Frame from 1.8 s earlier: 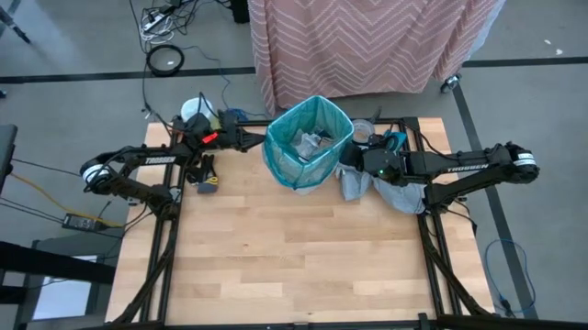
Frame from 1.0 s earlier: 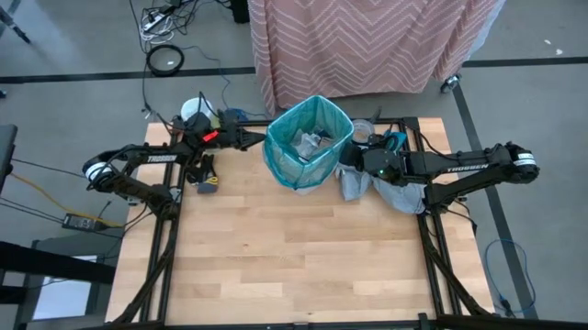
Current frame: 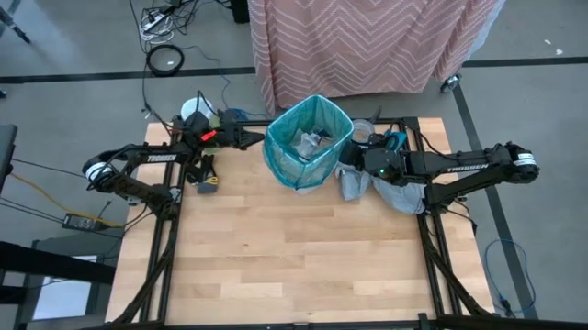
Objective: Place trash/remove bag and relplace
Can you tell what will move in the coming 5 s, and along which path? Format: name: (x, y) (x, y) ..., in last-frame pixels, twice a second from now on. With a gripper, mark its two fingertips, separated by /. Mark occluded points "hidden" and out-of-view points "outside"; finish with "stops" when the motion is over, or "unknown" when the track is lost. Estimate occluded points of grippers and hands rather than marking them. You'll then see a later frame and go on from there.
robot's left gripper: (266, 137)/(264, 135) (266, 139)/(265, 137) (269, 143)/(267, 141) (270, 143)/(270, 143) (269, 145)/(269, 145) (266, 144)/(266, 144) (264, 143)/(264, 143) (258, 135)/(258, 135) (260, 119)/(260, 119) (262, 101)/(262, 101) (264, 100)/(264, 100)
robot's right gripper: (341, 149)/(341, 149) (341, 149)/(341, 149) (341, 148)/(341, 148) (340, 147)/(340, 147) (339, 147)/(339, 147) (341, 141)/(341, 141) (344, 145)/(344, 145) (354, 144)/(354, 144) (348, 134)/(348, 134) (348, 111)/(348, 111) (350, 133)/(350, 133)

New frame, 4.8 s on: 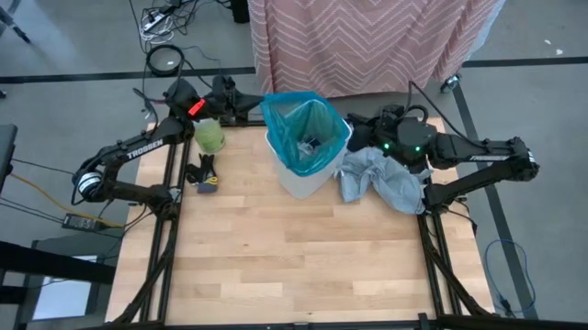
robot's left gripper: (263, 98)/(263, 98) (264, 100)/(264, 100) (264, 100)/(264, 100) (264, 100)/(264, 100) (264, 98)/(264, 98) (265, 101)/(265, 101) (268, 100)/(268, 100) (274, 104)/(274, 104) stops
robot's right gripper: (348, 115)/(348, 115) (353, 135)/(355, 135) (343, 137)/(348, 135) (345, 129)/(345, 129) (356, 89)/(356, 89) (356, 90)/(356, 90) (320, 115)/(320, 115) (293, 113)/(293, 113) (278, 114)/(278, 114) stops

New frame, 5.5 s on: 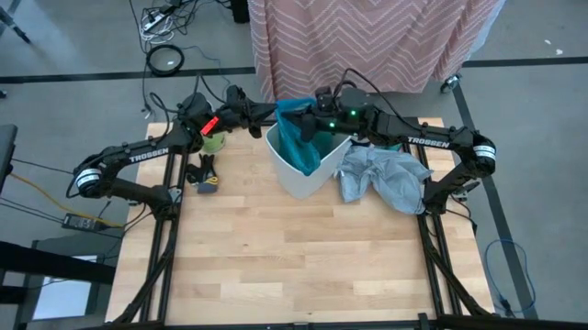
robot's right gripper: (282, 114)/(282, 114) (279, 120)/(279, 120) (288, 110)/(288, 110) (283, 108)/(283, 108) (282, 109)/(282, 109) (276, 114)/(276, 114) (272, 120)/(272, 120) (278, 116)/(278, 116) (280, 115)/(280, 115) (287, 103)/(287, 103) (284, 102)/(284, 102)

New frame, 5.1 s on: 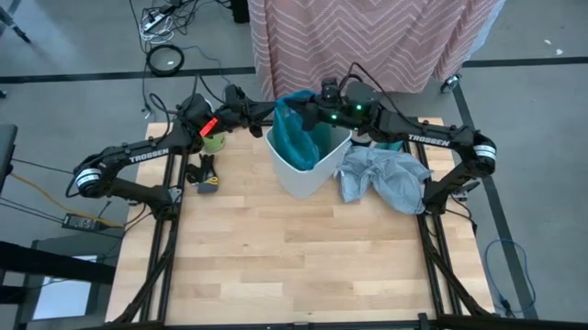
robot's left gripper: (276, 104)/(276, 104) (276, 103)/(276, 103) (276, 102)/(276, 101) (276, 101)/(276, 101) (272, 94)/(272, 94) (262, 81)/(262, 81) (258, 71)/(258, 71) (263, 76)/(263, 76) (268, 81)/(268, 81) (275, 85)/(275, 85) (288, 83)/(288, 83)
robot's right gripper: (284, 100)/(284, 100) (278, 105)/(278, 105) (277, 111)/(277, 111) (267, 125)/(267, 125) (267, 130)/(267, 130) (268, 129)/(268, 129) (277, 114)/(277, 114) (280, 108)/(280, 108) stops

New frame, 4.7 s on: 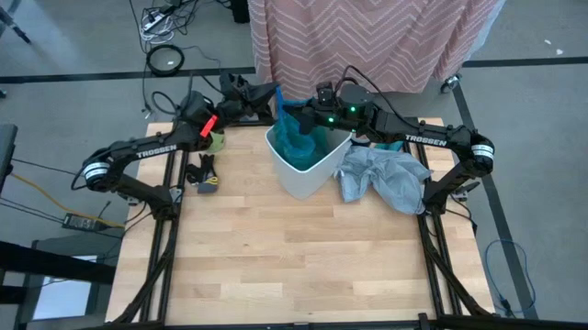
robot's left gripper: (277, 83)/(276, 83) (293, 85)/(293, 85) (285, 75)/(285, 75) (281, 73)/(281, 73) (286, 78)/(286, 78) (294, 89)/(294, 89) (298, 93)/(298, 92) (299, 94)/(299, 94) (303, 100)/(302, 100) (305, 105)/(305, 105) (307, 107)/(307, 107)
robot's right gripper: (282, 107)/(282, 107) (282, 108)/(282, 108) (283, 111)/(283, 111) (285, 102)/(285, 102) (305, 80)/(305, 80) (300, 84)/(300, 84) (301, 80)/(301, 80) (302, 80)/(302, 80) (303, 81)/(303, 81) (311, 76)/(311, 76) (323, 68)/(323, 68)

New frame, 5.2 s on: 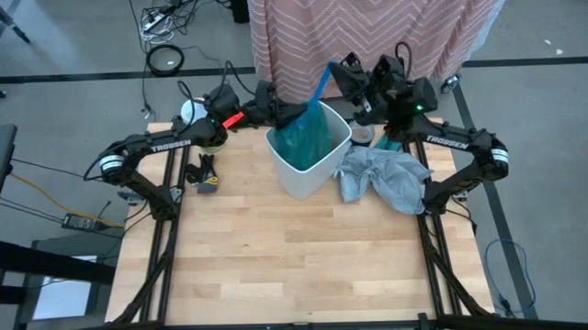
teal drawstring trash bag: (302, 134) (302, 130) (301, 115) (292, 102) (268, 97) (248, 101) (235, 106) (236, 116) (215, 113) (224, 131) (220, 147)
robot's left gripper: (307, 107)/(307, 107) (289, 76)/(289, 75) (266, 33)/(266, 33) (261, 5)/(261, 5) outside (229, 12)/(229, 12) outside outside outside (206, 58)/(206, 58) (191, 87)/(191, 87)
robot's right gripper: (329, 65)/(329, 65) (316, 61)/(316, 61) (337, 30)/(337, 30) (302, 14)/(302, 14) (308, 28)/(308, 28) (262, 88)/(262, 88) (260, 85)/(260, 85) (271, 91)/(258, 79) (298, 60)/(287, 45) (303, 59)/(292, 44) (303, 59)/(292, 45)

